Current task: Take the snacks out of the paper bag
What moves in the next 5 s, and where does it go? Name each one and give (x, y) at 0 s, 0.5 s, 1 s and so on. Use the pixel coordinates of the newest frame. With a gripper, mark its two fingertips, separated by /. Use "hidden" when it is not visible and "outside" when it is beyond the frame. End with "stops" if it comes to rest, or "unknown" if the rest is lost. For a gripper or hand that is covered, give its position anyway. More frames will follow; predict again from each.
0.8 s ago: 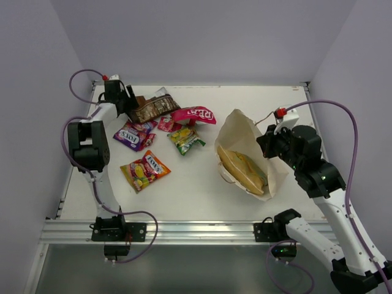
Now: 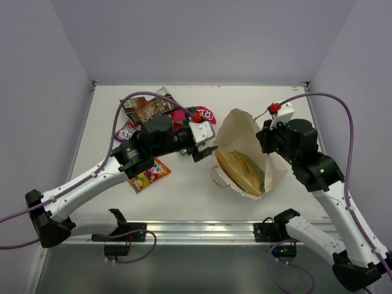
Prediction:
paper bag: (250, 155) (251, 156) (251, 156) (251, 155) (246, 149) (243, 151) (240, 144) stops
tan snack pouch: (240, 171) (243, 173) (243, 173) (243, 172) (240, 151) (209, 108) (129, 83) (102, 87) (103, 104) (102, 130) (103, 125)
robot's left gripper: (209, 122)/(218, 147) (246, 157)/(241, 182) (246, 164)/(239, 185) (243, 176)/(243, 176) (237, 142)/(237, 142) (205, 98)/(205, 98) (115, 67)/(115, 67) (97, 77)/(97, 77) (97, 111)/(97, 111) (98, 143)/(99, 140) (88, 148)/(101, 132)

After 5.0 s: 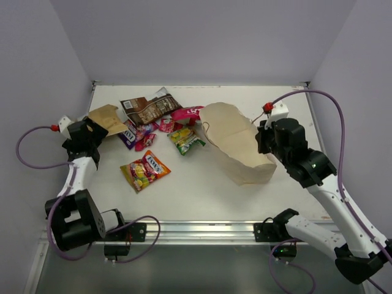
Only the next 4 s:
paper bag: (237, 143) (247, 124) (241, 88) (243, 91) (239, 90) stops
robot's left gripper: (87, 146)/(100, 130) (95, 147)/(113, 134) (106, 146)/(127, 139) (107, 146)/(129, 140) (107, 145)/(129, 139) (108, 144)/(129, 138) (61, 107)/(94, 103) (35, 123)/(72, 119) (36, 125)/(73, 119)
robot's right gripper: (257, 136)/(257, 136) (269, 104)/(270, 104) (268, 68)/(268, 68) (258, 84)/(259, 85) (258, 75)/(274, 83) (263, 73)/(285, 80) (318, 118)/(352, 119) (332, 147)/(368, 145) (331, 146)/(368, 144)

